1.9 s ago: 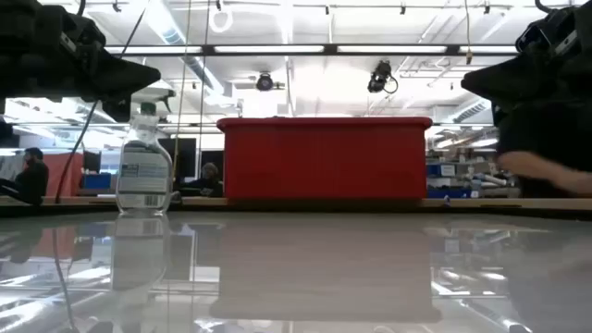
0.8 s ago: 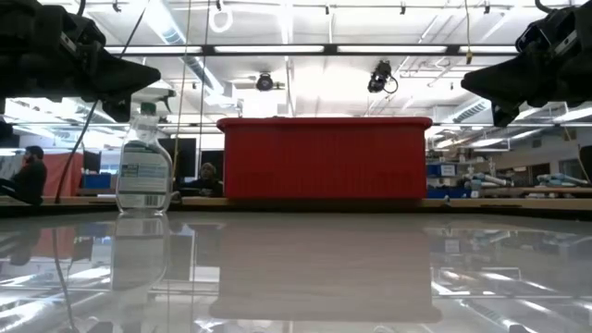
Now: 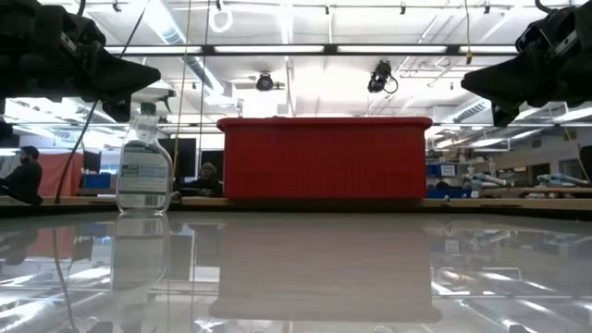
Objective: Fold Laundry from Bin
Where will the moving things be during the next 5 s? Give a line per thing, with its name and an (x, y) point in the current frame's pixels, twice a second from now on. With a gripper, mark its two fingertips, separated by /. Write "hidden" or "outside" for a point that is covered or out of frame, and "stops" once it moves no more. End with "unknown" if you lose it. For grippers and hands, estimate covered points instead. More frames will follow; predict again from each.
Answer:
robot's left gripper: (162, 81)/(160, 79) (164, 63)/(163, 60) (164, 85)/(164, 83) (208, 78)/(210, 76) (251, 70)/(257, 65) (281, 93)/(289, 87) (269, 97)/(276, 93) (271, 120)/(277, 116) (268, 121)/(273, 113) (283, 112)/(287, 106) (315, 111)/(320, 106)
robot's right gripper: (463, 82)/(460, 87) (455, 91)/(453, 94) (467, 49)/(468, 55) (439, 79)/(441, 85) (405, 51)/(407, 57) (394, 47)/(397, 50) (399, 72)/(410, 79) (420, 118)/(439, 125) (412, 127)/(432, 135) (423, 113)/(445, 117) (394, 95)/(413, 101)

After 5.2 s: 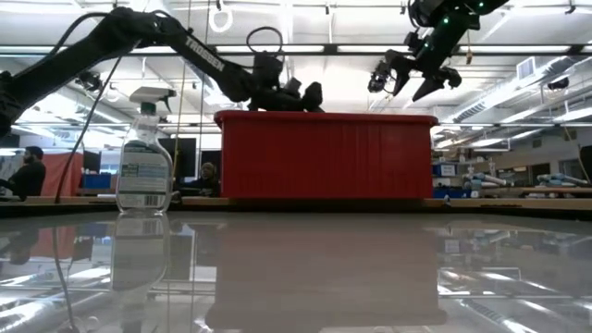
dark gray shorts: hidden hidden hidden hidden hidden hidden (339, 106) (323, 86) (300, 64) (273, 102) (236, 149)
black smartphone: hidden (220, 6) hidden (268, 46) hidden hidden hidden hidden hidden hidden hidden
robot's left gripper: (320, 115)/(326, 110) (314, 144)/(320, 139) (316, 125)/(321, 120) (327, 145)/(334, 142) (324, 184)/(330, 182) (330, 166)/(330, 166) (331, 64)/(331, 64) (307, 4)/(307, 4) outside (253, 4)/(253, 4) (217, 88)/(217, 88)
robot's right gripper: (394, 96)/(414, 101) (396, 96)/(415, 101) (398, 96)/(416, 100) (398, 97)/(417, 102) (398, 98)/(417, 102) (402, 98)/(416, 100) (399, 93)/(400, 94) (381, 76)/(381, 76) (349, 55)/(349, 55) (347, 57)/(347, 58) (373, 60)/(375, 61)

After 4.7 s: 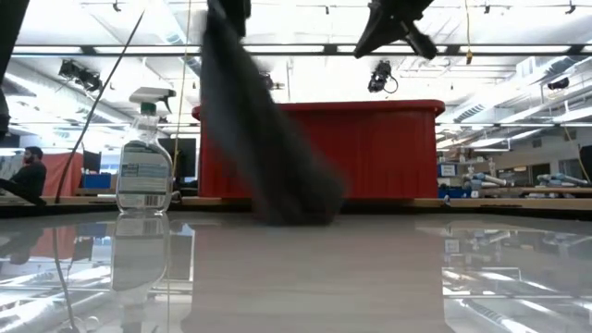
dark gray shorts: (264, 130) (217, 162) (238, 165) (254, 168) (254, 168) (254, 168) (254, 168) (250, 168) (261, 175) (273, 181) (285, 187)
robot's left gripper: (238, 40)/(238, 40) (230, 111)/(230, 111) (272, 110)/(284, 95) (288, 135)/(302, 123) (278, 144)/(287, 136) (282, 137)/(288, 125) (313, 169)/(320, 156) (314, 217)/(318, 214) (329, 119)/(329, 119) (296, 174)/(302, 169) (299, 228)/(309, 220)
robot's right gripper: (357, 56)/(358, 57) (372, 59)/(376, 63) (407, 104)/(416, 109) (400, 142)/(410, 144) (393, 134)/(402, 137) (390, 145)/(400, 151) (398, 147)/(409, 153) (411, 162)/(422, 168) (431, 173)/(436, 176) (410, 161)/(421, 167) (412, 163)/(423, 168)

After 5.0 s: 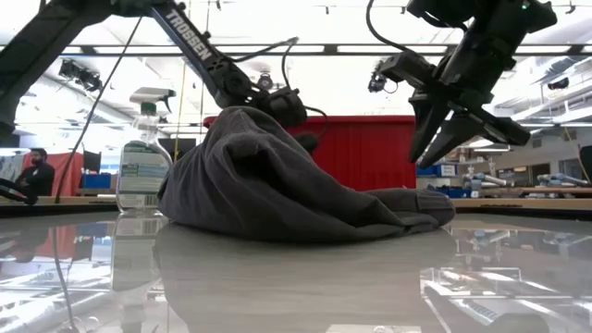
dark gray shorts: (285, 187) (291, 173) (296, 160) (298, 145) (307, 132) (306, 135) (266, 159) (239, 168) (176, 172) (142, 163) (184, 166)
robot's left gripper: (299, 228)/(309, 220) (305, 169)/(306, 168) (297, 63)/(297, 63) (284, 16)/(284, 16) outside outside (212, 71)/(212, 71) (118, 106)/(118, 106) outside outside (44, 133)/(43, 133)
robot's right gripper: (412, 163)/(423, 168) (403, 163)/(412, 168) (372, 131)/(381, 139) (409, 129)/(419, 138) (399, 113)/(424, 136) (393, 131)/(413, 150) (385, 136)/(397, 152) (359, 148)/(369, 157) (318, 129)/(321, 143) (308, 124)/(298, 136) (293, 150)/(292, 156)

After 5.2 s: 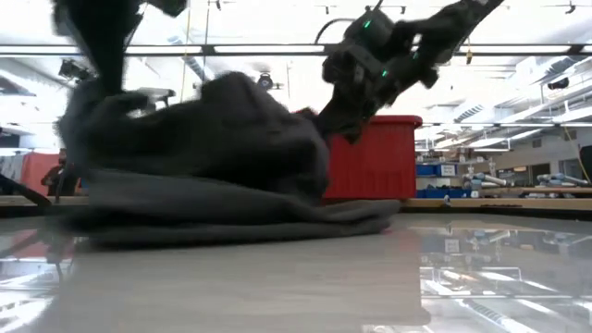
dark gray shorts: (211, 168) (319, 128) (329, 125) (352, 148) (347, 178) (325, 210) (310, 237) (310, 250) stops
robot's left gripper: (130, 98)/(130, 98) (250, 55)/(250, 55) (252, 22)/(252, 22) (172, 126)/(172, 126) (65, 185)/(61, 183) (106, 128)/(105, 114) (194, 158)/(204, 146) (89, 184)/(87, 185) (134, 153)/(139, 146) (175, 132)/(188, 111) (220, 138)/(254, 100)
robot's right gripper: (312, 127)/(312, 128) (379, 35)/(380, 35) (419, 39)/(420, 39) (500, 53)/(500, 56) outside outside/(485, 8) (464, 171)/(474, 180) (524, 150)/(535, 189) (532, 157)/(547, 178) (520, 212)/(514, 220) (508, 228)/(490, 233)

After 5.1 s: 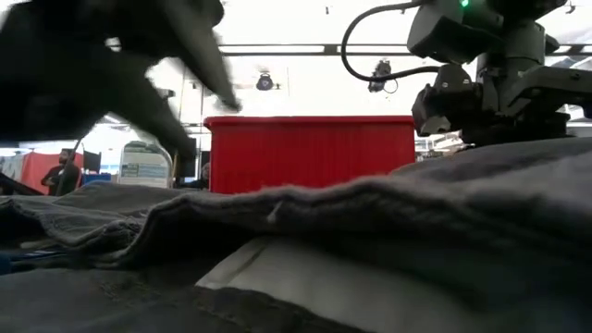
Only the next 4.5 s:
dark gray shorts: (310, 248) (319, 242) (321, 214) (323, 186) (322, 179) (320, 176) stops
robot's left gripper: (202, 154)/(238, 114) (150, 258)/(187, 229) outside outside (75, 78)/(87, 45) (229, 111)/(252, 76) (177, 62)/(202, 15) (317, 30)/outside (201, 195)/(224, 171) (57, 203)/(50, 195)
robot's right gripper: (508, 227)/(490, 233) (475, 227)/(472, 233) (518, 233)/(518, 240) (503, 200)/(504, 216) (492, 192)/(471, 200) (524, 228)/(509, 239) (520, 101)/(490, 137) (527, 151)/(501, 166) (558, 240)/(539, 249) (465, 212)/(463, 227)

